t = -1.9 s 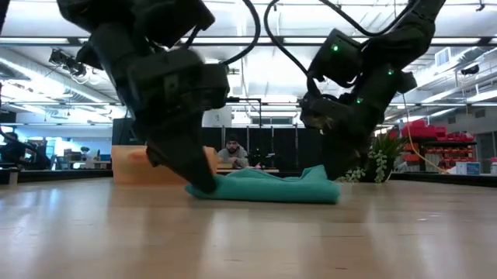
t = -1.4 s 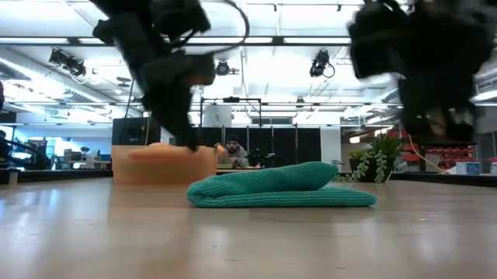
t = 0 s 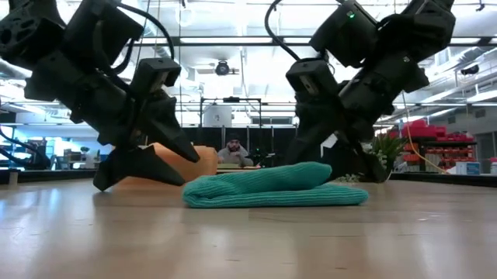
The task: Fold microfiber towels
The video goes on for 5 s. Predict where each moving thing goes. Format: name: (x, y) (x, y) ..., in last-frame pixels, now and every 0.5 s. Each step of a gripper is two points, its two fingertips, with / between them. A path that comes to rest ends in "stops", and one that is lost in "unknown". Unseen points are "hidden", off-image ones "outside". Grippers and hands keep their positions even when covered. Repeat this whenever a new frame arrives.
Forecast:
teal microfiber towel: (273, 188) (275, 183) (288, 178) (309, 178) (330, 184) (338, 187) (337, 187) (335, 188) (324, 188) (295, 186) (289, 185)
robot's left gripper: (182, 188)/(197, 165) (187, 186)/(200, 164) (188, 186)/(201, 164) (188, 185)/(200, 165) (217, 152)/(227, 128) (284, 157)/(293, 148) (312, 150)/(314, 147) (339, 179)/(341, 178) (320, 142)/(322, 140) (230, 134)/(232, 131) (213, 150)/(220, 140)
robot's right gripper: (285, 169)/(302, 190) (293, 177)/(294, 178) (312, 146)/(312, 146) (328, 136)/(328, 136) (358, 181)/(358, 181) (357, 174)/(360, 175) (379, 139)/(381, 142) (399, 184)/(399, 184) (389, 194)/(389, 194) (339, 185)/(339, 185) (301, 136)/(303, 137)

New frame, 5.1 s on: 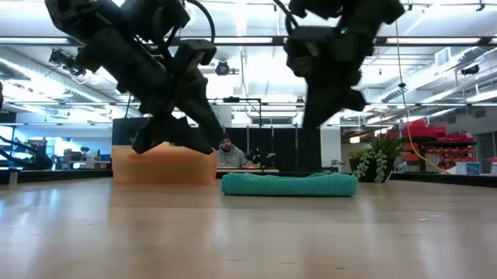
teal microfiber towel: (289, 185) (289, 185) (293, 184) (266, 140) (239, 95) (206, 100) (169, 138) (167, 140) (166, 142) stops
robot's left gripper: (213, 151)/(224, 137) (216, 185)/(240, 163) (236, 202)/(262, 182) (246, 202)/(252, 198) (251, 99)/(252, 98) (182, 114)/(183, 114) (157, 138)/(157, 138) (150, 139)/(155, 139) (137, 115)/(150, 113) (149, 141)/(151, 141) (150, 141)/(151, 141)
robot's right gripper: (303, 129)/(306, 132) (327, 147)/(347, 165) (316, 171)/(336, 191) (301, 171)/(304, 173) (254, 90)/(254, 90) (205, 100)/(206, 100) (187, 131)/(188, 132) (192, 131)/(199, 140) (196, 94)/(206, 106) (185, 142)/(186, 143) (188, 144)/(188, 144)

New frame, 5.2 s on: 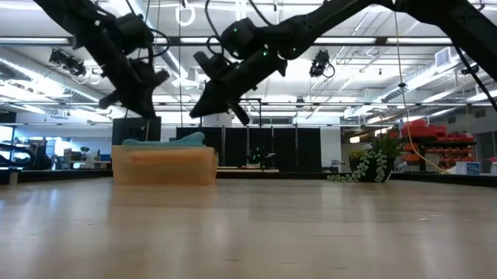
robot's left gripper: (154, 123)/(155, 123) (148, 148)/(149, 147) (155, 146)/(157, 145) (171, 132)/(171, 131) (175, 129)/(177, 128) (185, 66)/(186, 64) (157, 22)/(157, 21) (144, 63)/(144, 63) (136, 80)/(136, 80) (133, 74)/(132, 74) (134, 82)/(132, 77)
robot's right gripper: (190, 118)/(191, 119) (195, 128)/(195, 128) (209, 141)/(209, 141) (192, 137)/(192, 138) (197, 144)/(197, 144) (219, 62)/(220, 63) (272, 18)/(272, 20) (322, 54)/(322, 55) (352, 76)/(351, 77) (369, 91)/(369, 91) (376, 115)/(375, 116)

